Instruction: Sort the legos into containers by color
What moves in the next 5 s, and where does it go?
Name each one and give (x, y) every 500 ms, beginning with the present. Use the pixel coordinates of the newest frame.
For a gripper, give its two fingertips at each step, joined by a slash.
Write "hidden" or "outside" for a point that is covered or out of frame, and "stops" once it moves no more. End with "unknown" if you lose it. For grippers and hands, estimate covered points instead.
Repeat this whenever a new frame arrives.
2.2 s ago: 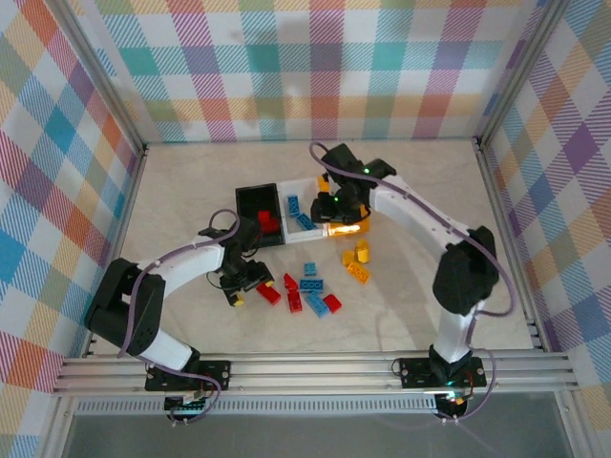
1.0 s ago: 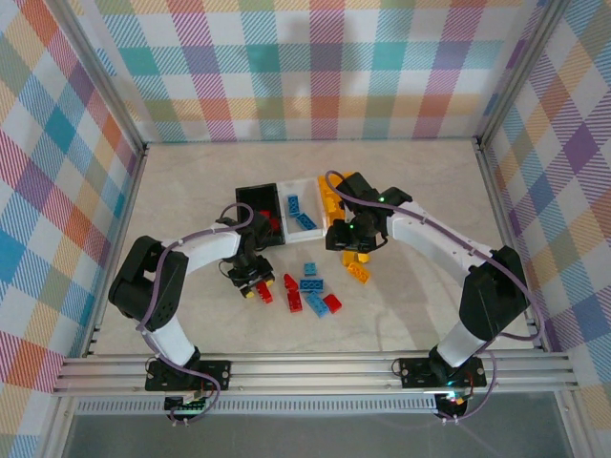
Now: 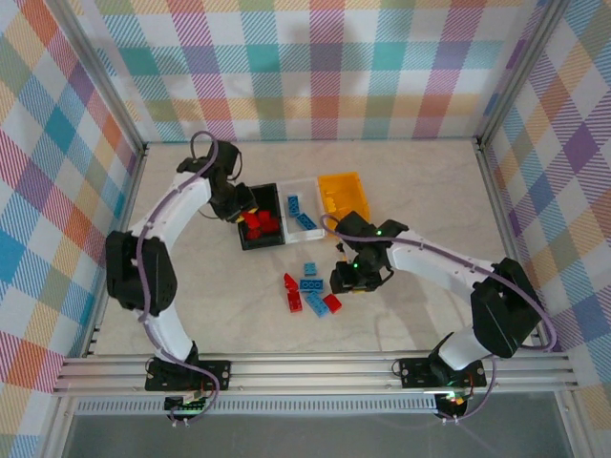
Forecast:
narrow red lego piece: (290, 282) (290, 282) (290, 282) (290, 282) (290, 282) (289, 284) (278, 268) (262, 241) (249, 218) (252, 210) (251, 209)
robot's left gripper: (245, 217)/(252, 212) (250, 212)/(260, 206) (248, 218)/(263, 210) (274, 274)/(296, 270) (280, 279)/(301, 275) (283, 281)/(298, 278) (281, 286)/(289, 284) (262, 265)/(269, 262) (246, 213)/(252, 210) (247, 210)/(258, 206) (241, 212)/(258, 206)
robot's right gripper: (337, 291)/(352, 290) (335, 309)/(351, 305) (334, 311)/(350, 307) (336, 312)/(352, 309) (341, 295)/(357, 295) (344, 292)/(360, 293) (340, 288)/(357, 289) (326, 274)/(343, 274) (305, 263)/(327, 261) (302, 270)/(321, 267) (305, 266)/(316, 264)

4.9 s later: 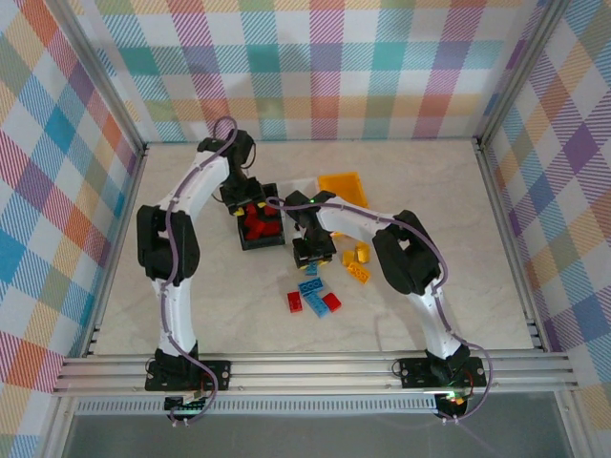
rectangular red lego brick: (294, 302) (294, 302) (294, 302) (294, 302) (294, 302) (293, 302) (288, 304) (280, 290) (270, 261) (261, 234) (255, 219)
small blue lego brick: (310, 269) (312, 268) (304, 245) (295, 222) hidden hidden hidden (297, 226) stops
long blue lego brick: (310, 286) (310, 286) (310, 286) (310, 286) (317, 279) (324, 271) stops
robot's left gripper: (244, 212)/(260, 206) (228, 233)/(247, 225) (234, 284)/(255, 276) (260, 293)/(284, 288) (277, 299)/(299, 296) (281, 300)/(300, 298) (281, 301)/(294, 300) (275, 296)/(285, 295) (265, 249)/(275, 246) (257, 220)/(267, 218) (249, 213)/(264, 209)
robot's right gripper: (304, 267)/(317, 264) (305, 264)/(316, 262) (292, 204)/(304, 203) (295, 202)/(311, 201) (325, 226)/(344, 226) (344, 281)/(362, 281) (337, 303)/(357, 301) (330, 305)/(351, 303) (337, 301)/(357, 299) (334, 295)/(357, 294) (330, 297)/(351, 293)

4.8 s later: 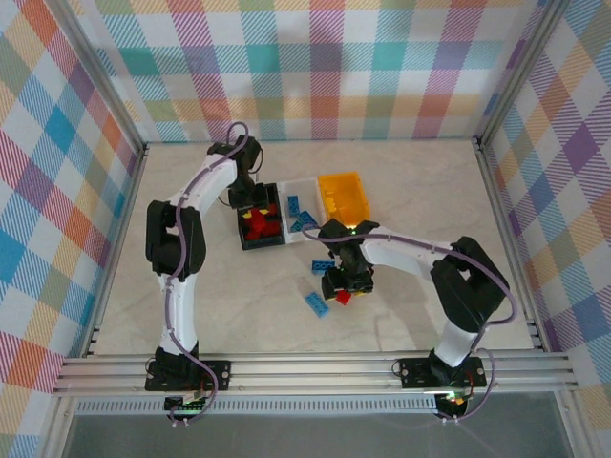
square red lego brick: (342, 296) (342, 296) (347, 299) (347, 300) (348, 300) (294, 234) (274, 215) (265, 208) stops
robot's left gripper: (253, 215)/(262, 212) (247, 214)/(265, 209) (243, 222)/(263, 215) (238, 230)/(259, 223) (236, 237)/(257, 229) (223, 256)/(246, 246) (214, 281)/(237, 269) (219, 281)/(244, 268) (230, 281)/(254, 268) stops
robot's right gripper: (332, 297)/(354, 294) (329, 297)/(349, 293) (337, 296)/(349, 294) (337, 300)/(352, 297) (342, 300)/(351, 298) (289, 234)/(298, 233) (257, 212)/(267, 212) (267, 211)/(283, 209) (308, 290)/(328, 283) (308, 308)/(328, 298) (315, 306)/(329, 298)

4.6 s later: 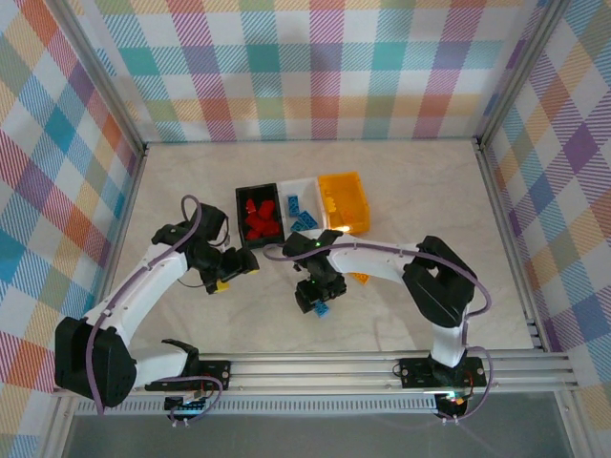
long blue lego brick: (317, 304) (316, 291) (314, 277) (311, 212) (293, 216) stops
robot's right gripper: (309, 308)/(328, 298) (316, 304)/(327, 299) (308, 277)/(319, 273) (307, 212)/(318, 210) (292, 208)/(309, 205) (308, 221)/(332, 218) (319, 276)/(346, 272) (313, 276)/(339, 272) (306, 270)/(332, 266) (310, 266)/(330, 263) (296, 219)/(317, 217)

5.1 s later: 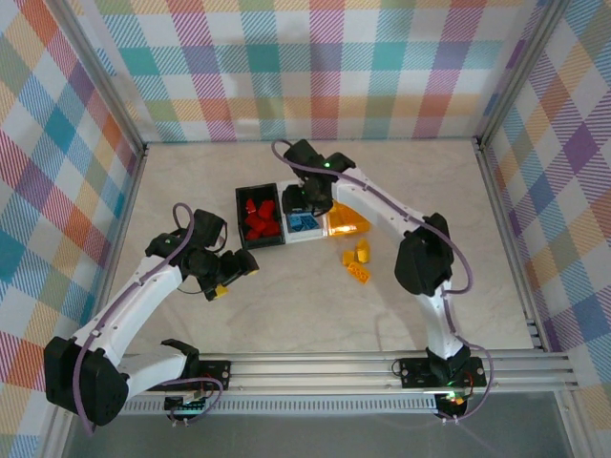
long yellow lego brick: (358, 272) (358, 272) (358, 272) (358, 272) (359, 273) (359, 274) (356, 254) (353, 219) (347, 200) (340, 202) (339, 200)
robot's left gripper: (228, 289)/(253, 272) (227, 291)/(254, 275) (234, 282)/(260, 267) (245, 283)/(271, 269) (245, 279)/(271, 266) (244, 281)/(270, 268) (244, 282)/(271, 268) (245, 282)/(272, 268) (244, 284)/(271, 270) (245, 283)/(272, 270) (249, 279)/(275, 265)
robot's right gripper: (292, 208)/(313, 207) (291, 196)/(314, 196) (315, 216)/(341, 214) (356, 282)/(381, 276) (349, 280)/(370, 275) (350, 274)/(363, 271) (354, 269)/(361, 268) (346, 231)/(353, 231) (341, 199)/(351, 199) (356, 221)/(372, 222) (355, 256)/(377, 256)

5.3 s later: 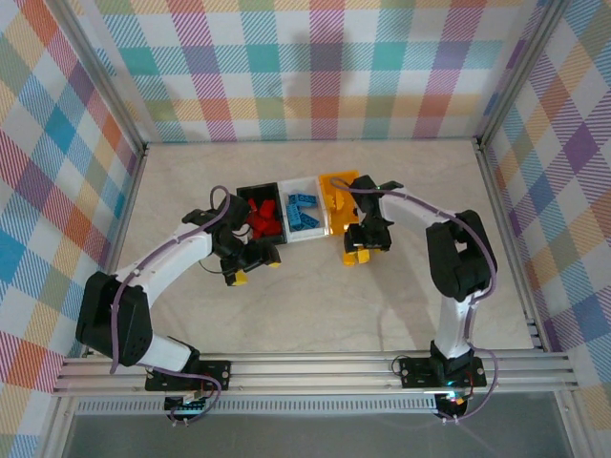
small yellow lego brick: (363, 256) (365, 257) (368, 241) (346, 206) (336, 215) stops
rounded yellow lego piece: (362, 245) hidden (361, 244) (361, 244) (361, 244) (361, 244) (361, 245) (364, 247) (367, 249) hidden (343, 210)
robot's left gripper: (248, 279)/(275, 266) (248, 279)/(275, 266) (250, 280)/(277, 267) (255, 285)/(283, 274) (255, 284)/(285, 274) (259, 282)/(288, 273) (258, 283)/(287, 274) (257, 285)/(286, 275) (256, 285)/(286, 275) (254, 283)/(284, 274) (253, 285)/(284, 280)
robot's right gripper: (352, 252)/(372, 251) (358, 251)/(367, 250) (362, 234)/(371, 234) (340, 197)/(349, 197) (343, 202)/(359, 202) (359, 247)/(379, 246) (352, 246)/(371, 243) (355, 245)/(366, 243) (361, 237)/(371, 236) (343, 202)/(352, 202) (335, 205)/(353, 204)

